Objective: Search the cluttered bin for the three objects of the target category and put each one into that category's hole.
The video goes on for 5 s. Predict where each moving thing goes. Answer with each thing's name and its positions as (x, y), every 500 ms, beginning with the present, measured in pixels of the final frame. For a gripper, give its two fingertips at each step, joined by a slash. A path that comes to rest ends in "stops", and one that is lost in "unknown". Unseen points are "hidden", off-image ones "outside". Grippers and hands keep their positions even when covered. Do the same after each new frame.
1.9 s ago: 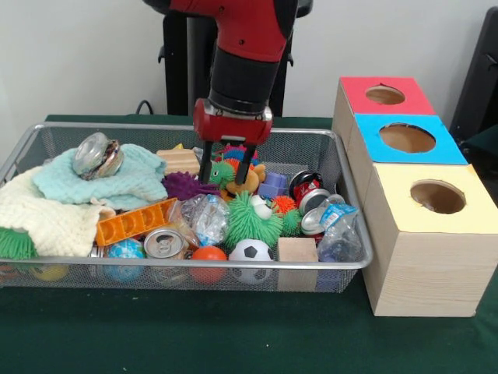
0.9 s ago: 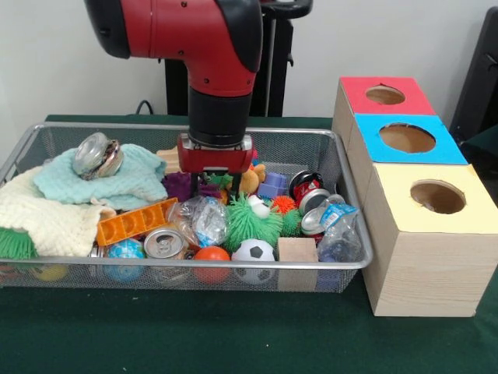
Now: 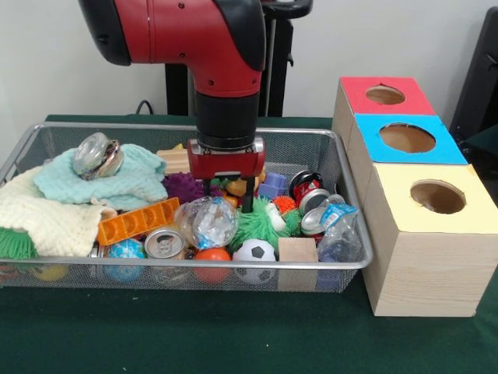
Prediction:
green puffer ball with eyes: (260, 224) (264, 221) (266, 221) (271, 222) (279, 225) (294, 208) (309, 170) (320, 134) (328, 116) (321, 104) (307, 145)
crushed clear plastic bottle: (207, 223) (215, 239) stops
gripper: (240, 216)/(213, 218) (252, 216)/(224, 218) (262, 216)/(234, 220) (273, 219)/(246, 223) (279, 224)/(279, 224) (295, 204)/(295, 204) (312, 149)/(312, 149) (318, 112)/(318, 112) (328, 97)/(328, 97) (321, 87)/(321, 87) (323, 80)/(305, 82)

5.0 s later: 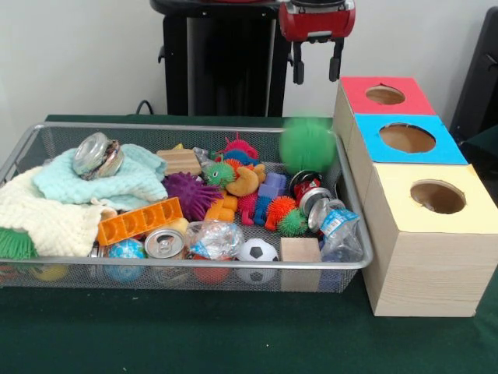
green puffer ball with eyes: (307, 145) (300, 165) stops
gripper: (324, 80)/(304, 82) (331, 85)/(306, 87) (324, 92)/(299, 94) (286, 99)/(259, 101) (266, 108)/(239, 110) (252, 115)/(224, 119) (223, 127)/(195, 130) (229, 151)/(200, 154) (243, 162)/(218, 164) (221, 165)/(195, 165) (177, 181)/(150, 179)

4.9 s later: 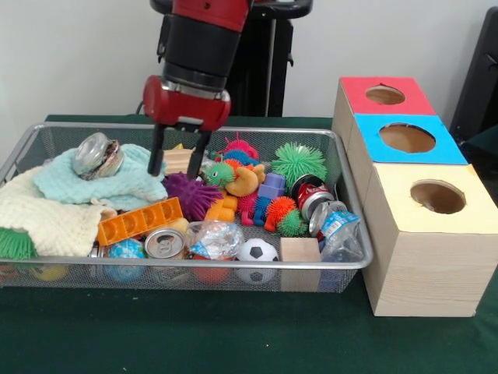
light blue cloth: (103, 178) (103, 178) (96, 179) (92, 182) (92, 184) (94, 183) (112, 189) (145, 185) (171, 175) (196, 163) (222, 147)
cream cloth: (48, 213) (48, 213) (45, 213) (44, 215) (45, 216) (46, 215) (61, 219) (90, 221) (119, 218) (150, 215) (155, 213)
crushed beige can: (98, 157) (98, 157) (95, 157) (93, 160) (94, 163) (94, 162) (104, 165) (120, 165) (127, 163) (123, 178) (139, 191)
long orange toy brick: (140, 221) (140, 221) (134, 218) (133, 219) (136, 220) (137, 219) (168, 221) (208, 224) (227, 223) (231, 222) (235, 221)
crushed clear plastic bottle: (215, 239) (215, 239) (220, 238) (222, 237) (221, 238) (221, 238) (223, 238) (238, 237) (247, 237) stops
green puffer ball with eyes: (11, 234) (11, 234) (10, 234) (8, 234) (8, 235) (8, 235) (9, 235) (26, 230) (44, 225) (57, 222) (59, 221)
gripper: (187, 175)/(160, 174) (159, 192)/(132, 191) (148, 209)/(121, 209) (126, 239)/(98, 239) (126, 241)/(98, 242) (114, 242)/(109, 242) (134, 233)/(129, 234) (196, 205)/(191, 206) (216, 186)/(212, 186) (244, 170)/(241, 170) (275, 141)/(272, 141)

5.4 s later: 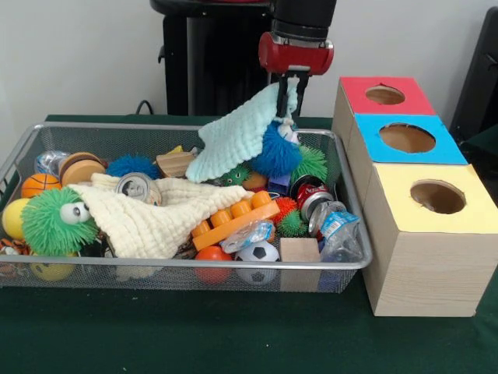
cream cloth: (153, 213) (153, 213) (153, 213) (153, 213) (153, 213) (153, 213) (149, 216) (143, 218) (141, 218) (154, 209) (191, 185)
gripper: (286, 117)/(283, 117) (283, 110)/(280, 110) (275, 115)/(251, 115) (259, 123)/(233, 123) (235, 142)/(208, 141) (221, 176)/(194, 176) (211, 210)/(183, 211) (199, 233)/(173, 234) (185, 243)/(185, 243) (202, 201)/(202, 201) (237, 136)/(237, 136)

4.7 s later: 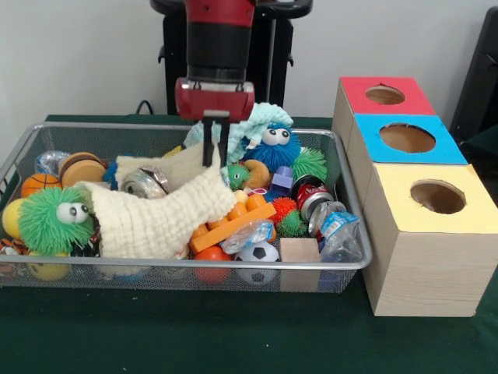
cream cloth: (161, 204) (205, 178) (229, 165) (236, 159) (252, 154) (287, 142) (289, 149) (284, 153) stops
crushed beige can: (145, 185) (141, 195) (137, 206) (141, 207) (141, 208) (136, 208) stops
green puffer ball with eyes: (56, 221) (60, 220) (65, 218) (69, 217) stops
gripper: (206, 186)/(206, 186) (245, 130)/(245, 130) (271, 105)/(271, 105) (276, 96)/(276, 96) (293, 92)/(293, 92) (347, 81)/(347, 81) (356, 92)/(341, 92) (341, 92)/(315, 92) (284, 80)/(255, 79) (236, 81)/(206, 79) (198, 133)/(166, 131)

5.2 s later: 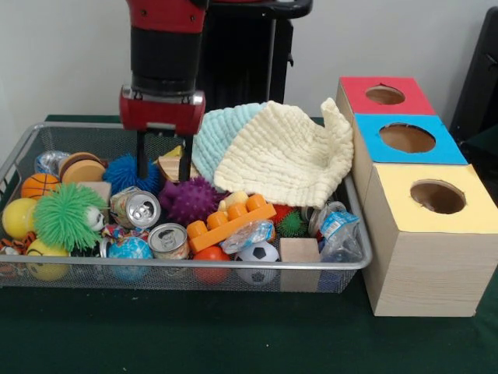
crushed beige can: (135, 208) (135, 208) (135, 208) (133, 208) (134, 209) (134, 209) (131, 211) (133, 214) (140, 215) (145, 214) (144, 213)
green puffer ball with eyes: (69, 217) (69, 217) (69, 217) (69, 217) (58, 222) (57, 221) (78, 215) (84, 214) (89, 215) stops
gripper: (174, 184)/(143, 183) (177, 211)/(148, 211) (163, 225)/(134, 226) (149, 225)/(120, 225) (129, 218)/(97, 217) (129, 219)/(98, 218) (142, 230)/(113, 231) (148, 242)/(120, 243) (147, 244)/(120, 244) (138, 247)/(137, 247) (139, 229)/(138, 229)

